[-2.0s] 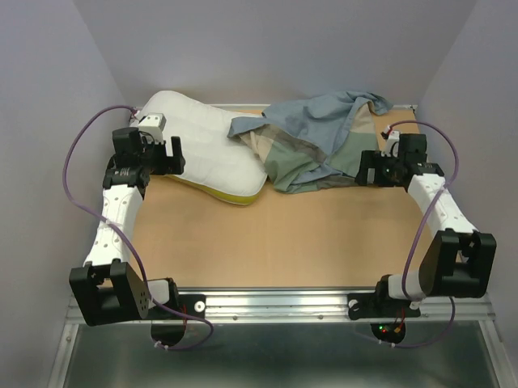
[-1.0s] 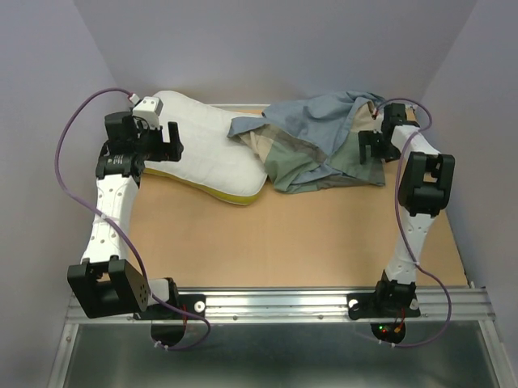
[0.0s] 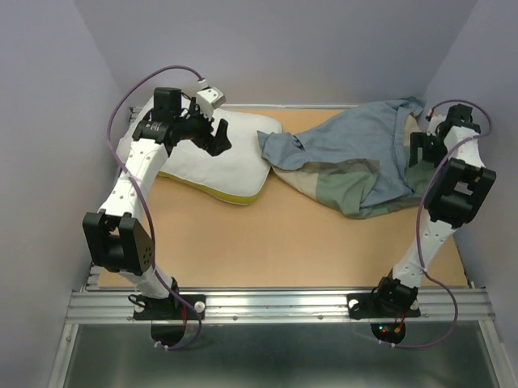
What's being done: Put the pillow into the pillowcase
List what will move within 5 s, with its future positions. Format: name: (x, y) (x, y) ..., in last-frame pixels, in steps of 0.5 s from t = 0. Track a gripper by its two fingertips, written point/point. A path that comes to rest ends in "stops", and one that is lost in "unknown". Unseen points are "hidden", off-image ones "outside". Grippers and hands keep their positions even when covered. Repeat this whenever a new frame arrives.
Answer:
white pillow with yellow edge: (206, 148) (206, 148) (206, 148) (206, 148) (206, 148) (196, 156) (181, 174) (185, 190) (179, 186) (172, 178) (176, 173)
blue, green and beige pillowcase: (362, 157) (362, 157) (362, 157) (362, 157) (357, 166) (355, 171) (355, 171) (355, 171) (354, 171) (352, 171) (333, 171)
robot's left gripper: (213, 130)/(230, 145) (217, 131)/(233, 146) (214, 134)/(230, 149) (200, 130)/(218, 139) (177, 132)/(200, 137) (170, 142)/(186, 148) (153, 191)/(171, 192) (178, 155)/(191, 177) (217, 182)/(217, 203) (199, 173)/(199, 173) (187, 165)/(187, 165)
robot's right gripper: (410, 165)/(433, 166) (373, 152)/(390, 150) (367, 164)/(372, 165) (357, 175)/(357, 175) (307, 259)/(309, 248) (304, 220)/(313, 205) (312, 209)/(325, 200) (308, 196)/(321, 190) (317, 190)/(335, 184) (318, 190)/(332, 186) (285, 199)/(295, 196)

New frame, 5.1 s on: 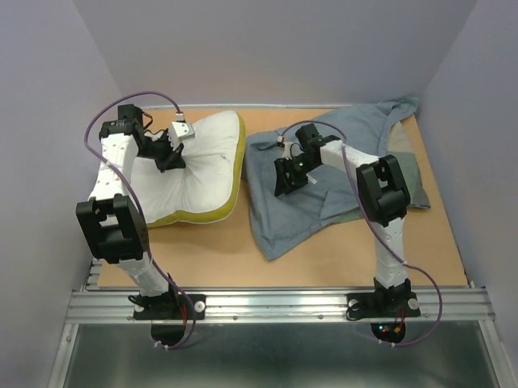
white pillow with yellow edge: (177, 172) (178, 173) (178, 172) (178, 171) (178, 171) (178, 171) (178, 171) (212, 179) (231, 186) (240, 170) (245, 154)
robot's left gripper: (186, 165)/(186, 165) (187, 165)/(187, 165) (187, 164)/(187, 164) (187, 163)/(187, 163) (188, 163)/(188, 163) (188, 163)/(188, 163) (189, 163)/(189, 163) (228, 168)/(228, 168) (253, 189)/(253, 189) (275, 173)/(275, 173) (279, 153)/(279, 153)
robot's right gripper: (276, 195)/(286, 192) (285, 169)/(293, 166) (302, 175)/(310, 173) (297, 173)/(309, 170) (296, 167)/(305, 164) (303, 163)/(311, 160) (313, 156)/(313, 156) (317, 135)/(317, 135) (322, 145)/(322, 145) (317, 156)/(317, 156) (315, 155)/(315, 155)

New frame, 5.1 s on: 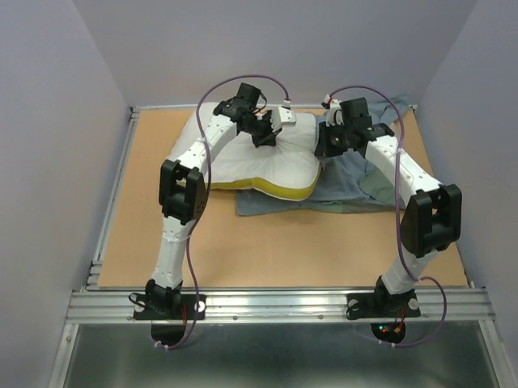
white pillow with yellow edge: (246, 151) (242, 144) (241, 146) (242, 143) (240, 140) (238, 138) stops
blue, green and beige pillowcase: (335, 164) (334, 159) (334, 158) (335, 157) (335, 156) (335, 154) (334, 154) (337, 152) stops
robot's left gripper: (277, 144)/(277, 144) (269, 134)/(278, 152) (293, 168)/(285, 193) (294, 188)/(294, 188) (287, 165)/(287, 165) (292, 166)/(292, 166) (291, 165)/(291, 165) (293, 161)/(293, 161) (296, 166)/(296, 166) (295, 163)/(295, 163) (293, 162)/(293, 162)
robot's right gripper: (314, 154)/(317, 154) (325, 179)/(342, 178) (330, 185)/(343, 187) (332, 184)/(345, 186) (331, 173)/(343, 177) (311, 180)/(323, 184) (313, 178)/(313, 178) (320, 166)/(320, 166) (312, 185)/(329, 188) (309, 173)/(327, 176) (312, 168)/(331, 170)

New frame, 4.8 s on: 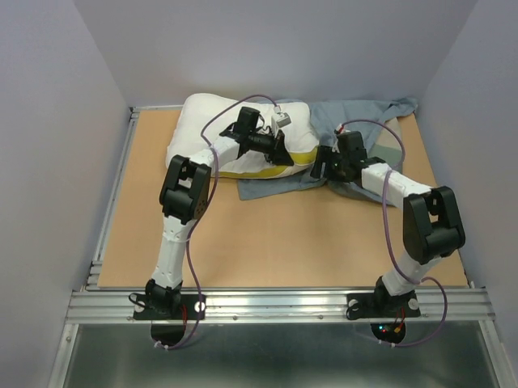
white pillow with yellow edge: (238, 137) (236, 136) (235, 135) (239, 136) (244, 137) (249, 145) (249, 146) (254, 151) stops
blue, green and beige pillowcase: (338, 150) (337, 149) (337, 149) (338, 150) (340, 151) (341, 154) (340, 157) (342, 159) stops
robot's left gripper: (293, 162)/(293, 162) (291, 160)/(291, 160) (290, 160)/(290, 160) (293, 162)/(293, 162) (304, 165)/(304, 165) (305, 180)/(305, 180) (304, 175)/(312, 182) (305, 184)/(305, 185) (312, 188)/(312, 188) stops
robot's right gripper: (312, 174)/(330, 176) (306, 170)/(325, 173) (316, 176)/(316, 176) (313, 170)/(313, 170) (312, 186)/(312, 186) (315, 187)/(315, 187) (315, 190)/(315, 190) (316, 192)/(316, 192) (316, 200)/(329, 200) (344, 160)/(356, 162) (336, 177)/(336, 177)

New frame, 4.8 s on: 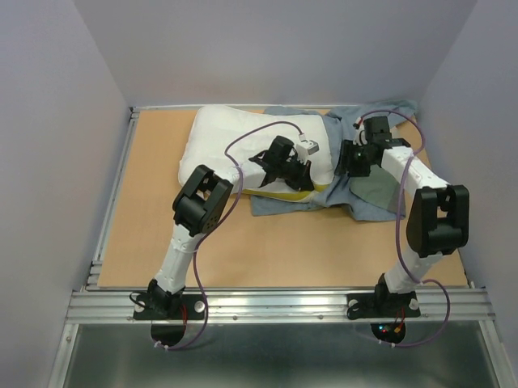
white pillow with yellow edge: (256, 153) (255, 153) (249, 156) (244, 158) (244, 170) (243, 187) (243, 187) (242, 187) (241, 187) (241, 188) (240, 192)
blue, green and beige pillowcase: (344, 161) (343, 161) (340, 165) (338, 167) (336, 183) (333, 205) stops
robot's left gripper: (312, 188)/(312, 188) (312, 187)/(312, 187) (295, 194)/(303, 202) (279, 159)/(287, 169) (269, 197)/(273, 203) (268, 196)/(274, 209) (260, 167)/(269, 179) (284, 143)/(289, 164) (287, 163)/(287, 163) (288, 163)/(288, 164) (293, 163)/(293, 164)
robot's right gripper: (335, 173)/(346, 175) (320, 162)/(320, 162) (319, 174)/(331, 176) (321, 161)/(336, 162) (319, 125)/(338, 125) (310, 142)/(324, 142) (304, 154)/(316, 153) (297, 156)/(307, 154) (299, 152)/(315, 148) (290, 151)/(290, 151) (263, 140)/(263, 140)

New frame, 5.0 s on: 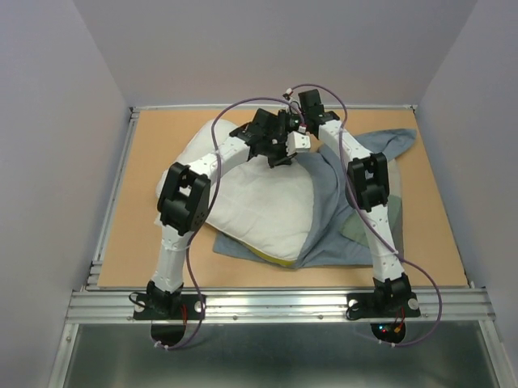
white pillow with yellow edge: (240, 192) (229, 179) (219, 168) (219, 171) (221, 169) (223, 168) (223, 169) (223, 171) (223, 173) (225, 182) (223, 179)
blue, green and beige pillowcase: (333, 206) (331, 188) (330, 172) (329, 174) (329, 173) (329, 172) (329, 172) (329, 171) (329, 170) (320, 168) (320, 169)
robot's left gripper: (293, 163)/(293, 164) (262, 132)/(263, 133) (247, 129)/(254, 133) (265, 185)/(266, 203) (269, 201)/(269, 201) (270, 201)/(270, 201) (272, 201)/(272, 201) (276, 198)/(276, 198) (281, 194)/(281, 194) (297, 169)/(297, 169) (280, 187)/(290, 196)
robot's right gripper: (264, 141)/(264, 141) (277, 111)/(294, 116) (296, 129)/(309, 128) (312, 177)/(326, 175) (325, 203)/(337, 196) (304, 190)/(314, 190) (302, 192)/(302, 192) (297, 184)/(298, 184) (294, 188)/(294, 188) (276, 171)/(276, 171) (291, 189)/(291, 189)

